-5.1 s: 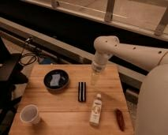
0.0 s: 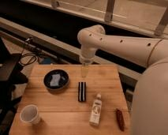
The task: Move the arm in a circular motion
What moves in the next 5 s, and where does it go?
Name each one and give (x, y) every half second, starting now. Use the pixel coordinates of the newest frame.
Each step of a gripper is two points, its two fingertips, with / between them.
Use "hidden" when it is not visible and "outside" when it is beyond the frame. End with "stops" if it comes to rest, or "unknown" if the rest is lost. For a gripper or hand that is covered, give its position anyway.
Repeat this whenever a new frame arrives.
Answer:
robot gripper with yellowish fingers: (83, 77)/(85, 77) (84, 77)/(86, 77) (85, 76)/(87, 76) (86, 75)/(88, 75) (88, 75)/(89, 75) (89, 74)/(90, 74) (90, 73)/(91, 73) (91, 73)/(92, 73) (92, 72)/(93, 72) (93, 72)/(94, 72) (94, 71)/(96, 71)

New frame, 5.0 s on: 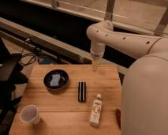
robot gripper with yellowish fingers: (94, 71)/(96, 71) (94, 71)/(95, 71) (93, 71)/(95, 71) (93, 71)/(94, 71) (92, 71)/(94, 71) (92, 71)/(93, 71) (91, 71)/(93, 71) (91, 71)/(92, 71) (90, 72)/(92, 72) stops

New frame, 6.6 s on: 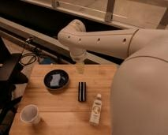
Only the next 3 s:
robot gripper with yellowish fingers: (80, 74)/(82, 74) (78, 74)/(80, 74) (76, 74)/(78, 74) (75, 74)/(76, 74) (73, 74)/(74, 74) (71, 76)/(73, 77) (72, 77)/(74, 77)

